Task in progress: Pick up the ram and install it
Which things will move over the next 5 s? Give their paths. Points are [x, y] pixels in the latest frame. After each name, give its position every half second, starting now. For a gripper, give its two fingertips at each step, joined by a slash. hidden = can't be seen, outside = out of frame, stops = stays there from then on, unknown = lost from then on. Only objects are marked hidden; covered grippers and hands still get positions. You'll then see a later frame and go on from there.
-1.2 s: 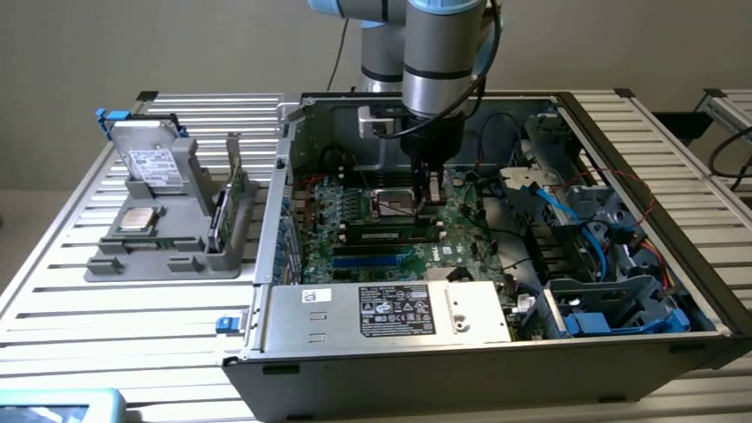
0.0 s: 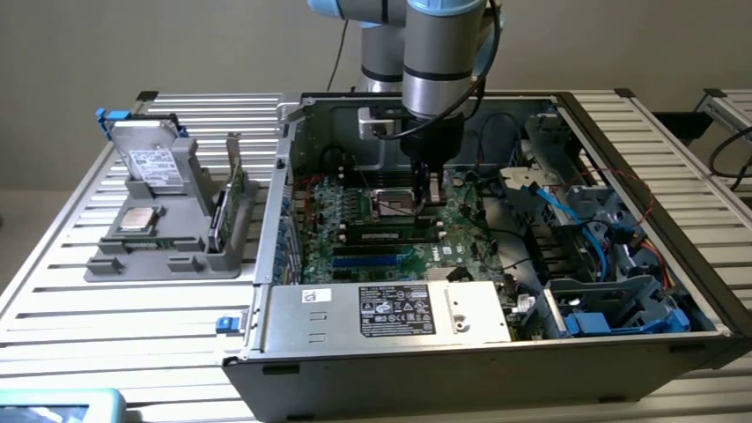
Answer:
gripper: [421, 227]/[421, 227] [421, 227]/[421, 228] [418, 225]/[418, 225] [404, 225]/[404, 225] [388, 225]/[388, 226] [380, 226]/[380, 226] stops

